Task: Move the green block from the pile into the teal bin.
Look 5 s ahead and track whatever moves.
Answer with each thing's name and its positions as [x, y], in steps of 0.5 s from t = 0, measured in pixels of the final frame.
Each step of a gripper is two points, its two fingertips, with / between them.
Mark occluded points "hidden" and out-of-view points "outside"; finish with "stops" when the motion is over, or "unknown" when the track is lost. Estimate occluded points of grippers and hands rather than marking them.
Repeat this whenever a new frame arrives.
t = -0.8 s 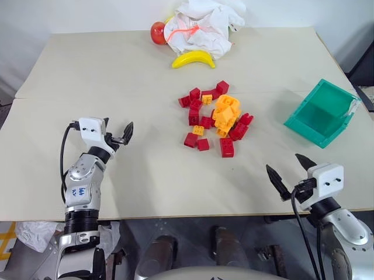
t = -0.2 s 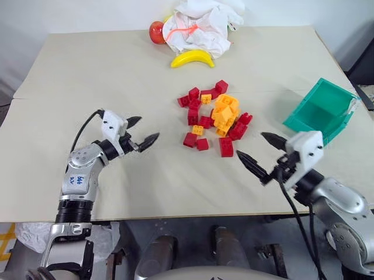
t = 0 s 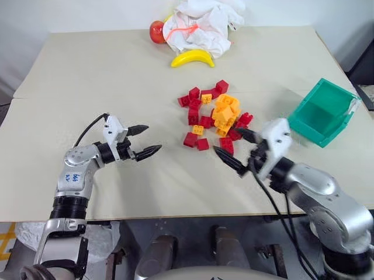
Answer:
long yellow block: [228, 101] [223, 100] [230, 94] [237, 93] [239, 93] [236, 93] [235, 91] [236, 91] [236, 91] [233, 91] [230, 89]
hollow yellow block: [223, 105] hidden [230, 79] [232, 80] [232, 80] [230, 80] [228, 79] [228, 79] [228, 79] [227, 78] [223, 77]
yellow cube block: [224, 114] hidden hidden [292, 138] [293, 137] [292, 137] hidden hidden hidden [290, 135] hidden
wide yellow block: [226, 120] [224, 114] [250, 116] [260, 119] [259, 120] hidden hidden hidden hidden [253, 118] hidden
yellow square block: [232, 111] [228, 108] [227, 109] [231, 110] [233, 110] [231, 109] hidden hidden hidden [228, 105] [223, 102]
small yellow block: [222, 130] hidden [217, 128] [222, 128] [223, 128] [222, 127] [217, 129] [214, 131] [215, 131] [214, 132] [208, 135]
red cube block: [245, 118] [240, 116] hidden [254, 107] [252, 107] hidden [250, 104] [250, 105] hidden hidden hidden
red cube block: [240, 128] [236, 125] hidden [263, 135] [262, 135] [260, 134] [258, 133] [259, 134] [259, 133] [257, 132] [254, 131]
small red block: [234, 134] hidden [229, 132] [233, 133] [235, 132] [234, 131] hidden hidden hidden [234, 126] [231, 124]
dark red block: [214, 116] hidden [209, 115] [213, 115] [215, 115] [213, 115] [211, 114] [212, 114] [212, 113] [210, 113] [204, 112]
small red studded block: [205, 122] hidden [199, 120] [203, 121] [205, 120] [203, 120] [201, 119] [201, 119] [202, 119] [200, 118] [196, 118]
left gripper: [149, 127]/[162, 145] [162, 134]/[162, 159] [164, 133]/[165, 158] [165, 134]/[167, 159] [166, 135]/[169, 160] [168, 133]/[171, 159] [168, 134]/[172, 160] stops
right gripper: [213, 146]/[234, 128] [186, 117]/[203, 108] [215, 121]/[229, 108] [247, 131]/[257, 119] [266, 139]/[284, 122] [240, 129]/[259, 111] [212, 128]/[225, 108] [209, 136]/[220, 114] [214, 131]/[228, 111] [220, 123]/[236, 107] [212, 122]/[224, 108]

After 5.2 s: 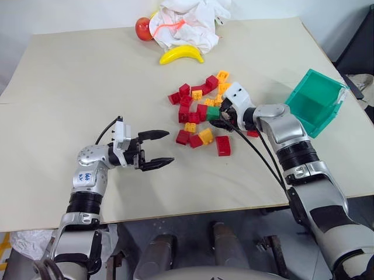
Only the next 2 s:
green block: [213, 114] [222, 107] [261, 94] [335, 80] [316, 108]
long yellow block: [228, 89] [232, 89] [238, 90] stops
hollow yellow block: [222, 77] [226, 77] [232, 78] [227, 78] [230, 77]
yellow square block: [220, 101] hidden [231, 103] stops
small yellow studded block: [210, 103] [213, 102] [218, 101] stops
small yellow block: [206, 136] [209, 136] [213, 137] [210, 135] [213, 137]
red cube block: [253, 131] [257, 131] [262, 132] [258, 131] [261, 132]
left gripper: [170, 133]/[175, 159] [174, 133]/[179, 159] [185, 132]/[189, 158] [218, 111]/[224, 138] [212, 101]/[221, 127]
right gripper: [209, 122]/[219, 108] [220, 115]/[230, 103] [259, 104]/[269, 93] [331, 92]/[343, 79] [304, 115]/[325, 103]

